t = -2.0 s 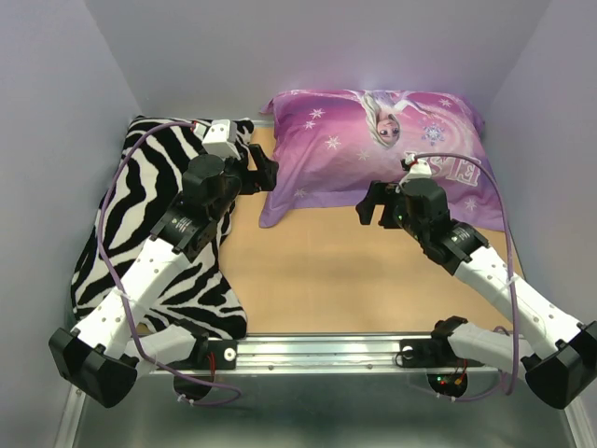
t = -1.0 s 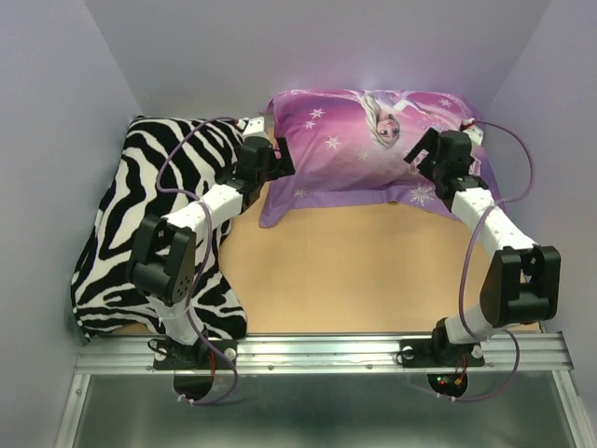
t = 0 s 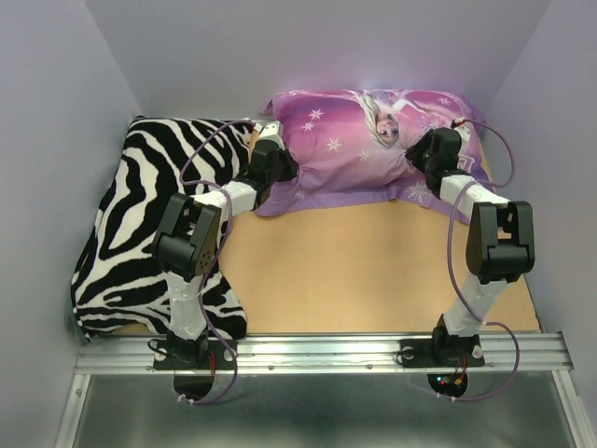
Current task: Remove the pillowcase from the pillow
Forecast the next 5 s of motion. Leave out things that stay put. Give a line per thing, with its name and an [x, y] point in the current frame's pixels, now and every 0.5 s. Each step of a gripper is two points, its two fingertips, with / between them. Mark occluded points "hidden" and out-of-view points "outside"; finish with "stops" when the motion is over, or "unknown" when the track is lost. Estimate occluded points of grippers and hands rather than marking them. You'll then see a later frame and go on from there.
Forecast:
pink and purple pillowcase: [376, 152] [369, 157] [399, 194] [367, 174] [369, 156] [367, 153] [367, 152] [366, 148] [343, 154] [329, 169] [330, 184]
white pillow: hidden hidden hidden hidden hidden hidden hidden [369, 146] [349, 150] [336, 166] [336, 183]
robot's left gripper: [298, 166]/[298, 166] [291, 160]/[291, 160] [277, 162]/[277, 162] [270, 123]/[286, 116] [268, 134]/[298, 130] [298, 167]/[328, 165] [319, 168]/[319, 168] [305, 147]/[305, 147] [283, 129]/[283, 129] [268, 141]/[268, 141] [268, 132]/[268, 132]
robot's right gripper: [408, 149]/[416, 156] [419, 144]/[419, 144] [437, 137]/[437, 137] [407, 123]/[407, 123] [397, 112]/[397, 113] [392, 104]/[401, 112] [388, 100]/[403, 111] [414, 77]/[436, 92] [432, 125]/[453, 137] [412, 156]/[434, 168] [426, 160]/[426, 160]

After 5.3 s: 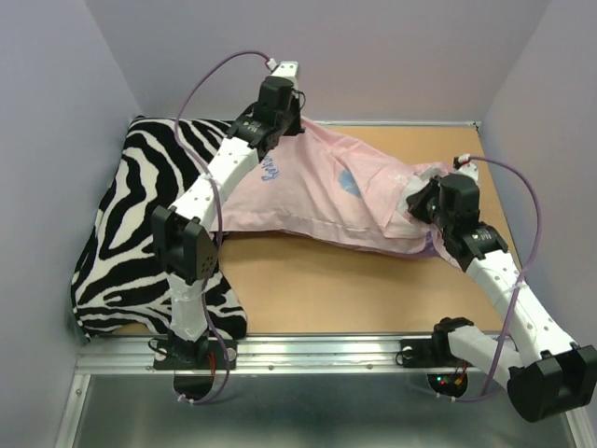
pink and purple pillowcase: [330, 194] [336, 199] [335, 202] [328, 199] [322, 199] [321, 200] [316, 197] [312, 196] [312, 194] [309, 187] [308, 183]
white pillow: [336, 194] [338, 199] [337, 202] [332, 198] [329, 197] [327, 197] [321, 195] [317, 194] [316, 192] [314, 185] [315, 182]
robot's left gripper: [299, 122]/[300, 122] [356, 158]/[383, 168] [380, 194]/[406, 208] [376, 185]/[376, 185] [335, 169]/[335, 169] [343, 173]/[343, 173] [385, 170]/[408, 181] [379, 190]/[405, 207] [392, 192]/[392, 192] [381, 168]/[381, 168] [374, 159]/[374, 159]
robot's right gripper: [408, 196]/[408, 196] [406, 224]/[406, 224] [410, 225]/[410, 225] [407, 210]/[413, 214] [437, 217]/[437, 217] [412, 229]/[414, 232] [405, 221]/[406, 224] [406, 216]/[407, 219] [407, 209]/[410, 213] [415, 204]/[417, 207] [422, 208]/[422, 208]

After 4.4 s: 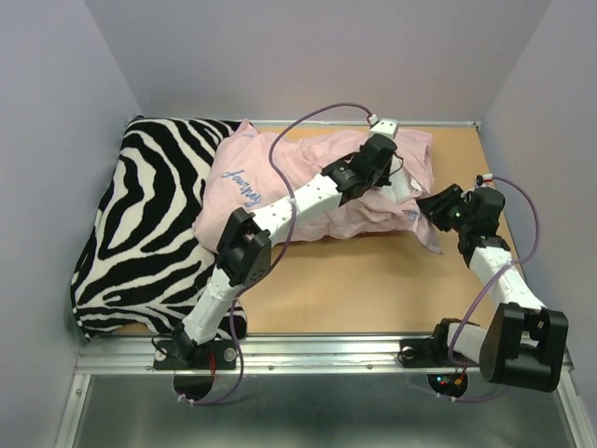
pink and purple pillowcase: [310, 188] [309, 184] [309, 186] [309, 194] [309, 196] [310, 199] [310, 201] [301, 204] [293, 205] [299, 194] [300, 197]
white pillow: [314, 186] [315, 182] [316, 184] [317, 190] [316, 194] [317, 197] [317, 198] [320, 204] [322, 197] [326, 177] [323, 184]
robot's left gripper: [383, 172]/[383, 172] [378, 163]/[378, 163] [368, 149]/[368, 149] [348, 172]/[348, 172] [329, 192]/[329, 192] [331, 190]/[331, 190] [332, 189]/[332, 189] [323, 209]/[323, 209] [316, 194]/[316, 194] [338, 129]/[338, 129] [356, 141]/[356, 141]
robot's right gripper: [413, 203]/[418, 208] [419, 210]/[419, 210] [423, 212]/[423, 212] [411, 215]/[411, 215] [408, 196]/[414, 203] [425, 159]/[440, 169] [422, 162]/[428, 169] [433, 150]/[433, 150] [394, 176]/[394, 176] [389, 172]/[395, 177] [434, 145]/[453, 163]

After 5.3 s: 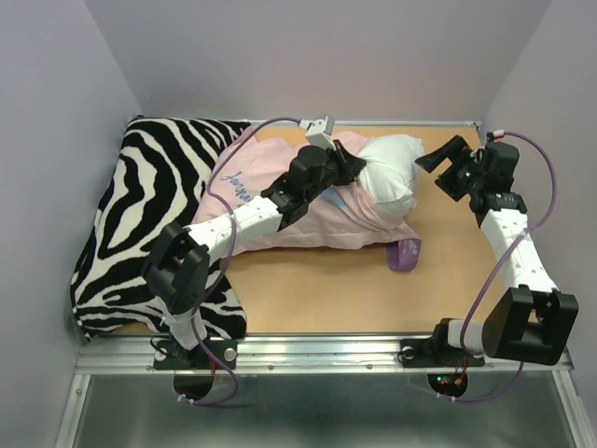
pink and purple pillowcase: [300, 198] [302, 200] [302, 201] [307, 192] [342, 164] [351, 157] [354, 156] [356, 153] [359, 150] [385, 152] [441, 160]
white pillow: [322, 189] [325, 194] [327, 197] [334, 178] [365, 139] [371, 130] [373, 128] [378, 122] [385, 116] [408, 112] [451, 106]
robot's left gripper: [362, 161]/[362, 161] [378, 184]/[378, 184] [384, 192]/[384, 192] [374, 157]/[389, 158] [281, 188]/[299, 182] [271, 232]/[288, 227] [270, 230]/[296, 223] [287, 227]/[291, 226] [289, 219]/[291, 218] [283, 202]/[285, 201] [372, 220]/[373, 220]
robot's right gripper: [416, 160]/[432, 178] [401, 189]/[413, 208] [398, 194]/[400, 200] [413, 152]/[413, 152] [432, 92]/[433, 92] [439, 73]/[439, 74] [439, 69]/[440, 70] [440, 66]/[440, 67] [452, 49]/[452, 49] [469, 46]/[470, 47] [505, 3]/[505, 4]

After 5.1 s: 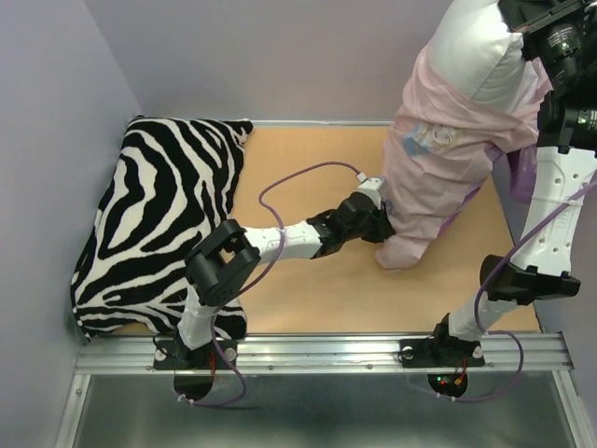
pink and purple pillowcase: [451, 161] [415, 198] [431, 199] [453, 186] [451, 186] [448, 187] [441, 188] [405, 184] [366, 177] [360, 170] [355, 169]
white pillow: [460, 105] [395, 137] [394, 155] [398, 172] [395, 173] [390, 178] [380, 182] [345, 176] [306, 169] [297, 162] [289, 154]
robot's left gripper: [391, 230]/[393, 230] [366, 226]/[385, 232] [274, 142]/[302, 132] [311, 171]/[336, 162] [322, 167]/[339, 158] [324, 167]/[342, 156] [330, 167]/[330, 167] [296, 154]/[296, 154] [248, 148]/[249, 147] [245, 143]/[246, 142] [241, 123]/[243, 123]
robot's right gripper: outside/[499, 0] [374, 91]/[374, 92] [351, 131]/[351, 131] [338, 168]/[339, 168] [330, 176]/[331, 176] [323, 182]/[324, 182] [312, 190]/[313, 190] [295, 168]/[320, 161] [423, 137]/[448, 151] [411, 191]/[429, 208] [428, 197]/[428, 197]

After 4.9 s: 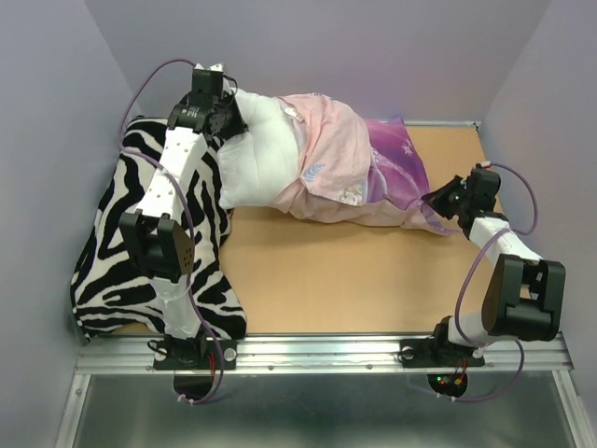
pink and purple pillowcase: [356, 167] [351, 174] [352, 173] [347, 174] [345, 170] [364, 164] [369, 163] [367, 163] [369, 163] [371, 163] [374, 162]
white pillow: [294, 155] [277, 151] [257, 148] [248, 146] [266, 145] [281, 143] [287, 142] [292, 141] [295, 140] stops
robot's left gripper: [244, 129]/[245, 129] [223, 117]/[224, 116] [171, 102]/[172, 101] [172, 98]/[173, 96] [208, 104]/[210, 103] [231, 103]/[233, 102] [241, 105]/[243, 103] [247, 104]/[249, 103] [251, 103]/[253, 102] [254, 104]/[256, 102] [257, 104]/[259, 103]
robot's right gripper: [422, 197]/[422, 197] [448, 199]/[448, 199] [461, 202]/[461, 202] [455, 199]/[455, 199] [378, 156]/[395, 164] [289, 206]/[309, 206] [297, 199]/[306, 201] [312, 228]/[312, 228] [296, 217]/[309, 217] [293, 212]/[308, 213] [293, 199]/[306, 200]

